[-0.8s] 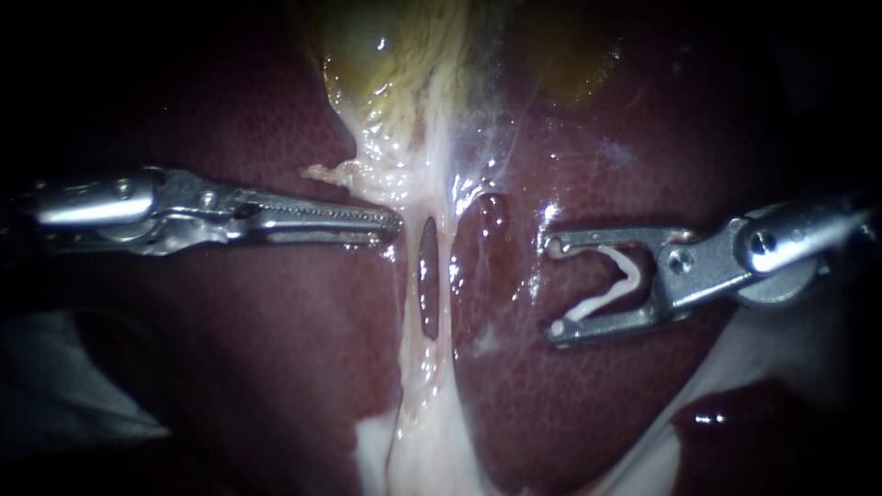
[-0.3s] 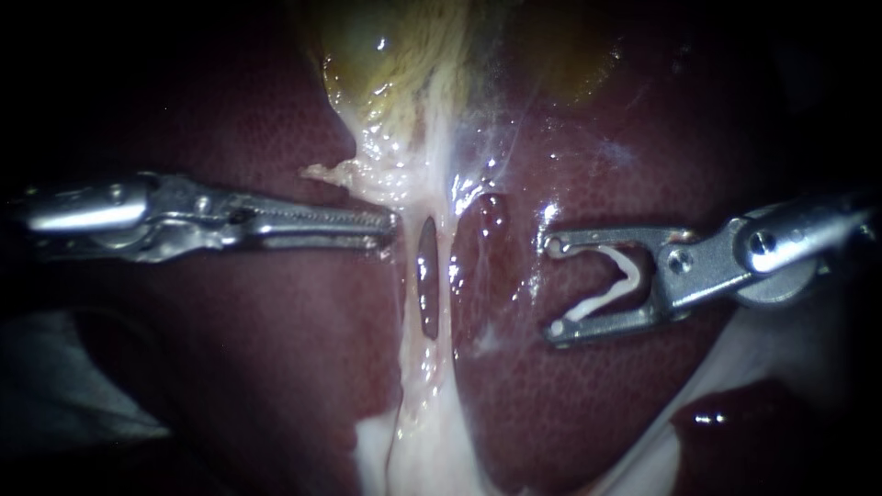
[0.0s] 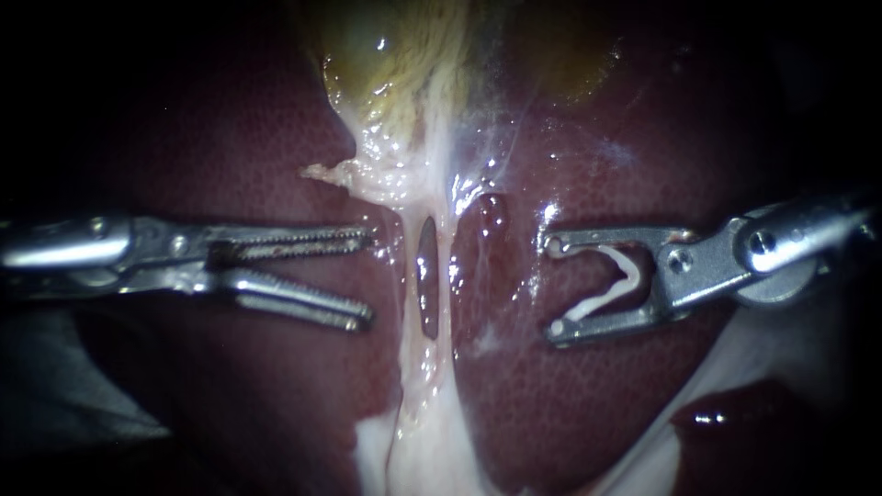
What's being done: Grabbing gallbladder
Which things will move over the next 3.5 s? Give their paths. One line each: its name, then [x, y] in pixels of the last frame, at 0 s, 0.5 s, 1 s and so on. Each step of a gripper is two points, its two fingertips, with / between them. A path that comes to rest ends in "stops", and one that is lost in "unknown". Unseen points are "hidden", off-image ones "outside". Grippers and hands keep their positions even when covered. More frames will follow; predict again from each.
left gripper: [372, 238]/[368, 321] [314, 161]/[321, 306] [345, 143]/[346, 240] [365, 159]/[364, 223] [385, 175]/[383, 206] [368, 167]/[365, 186] [330, 143]/[327, 162] [309, 124]/[306, 142]

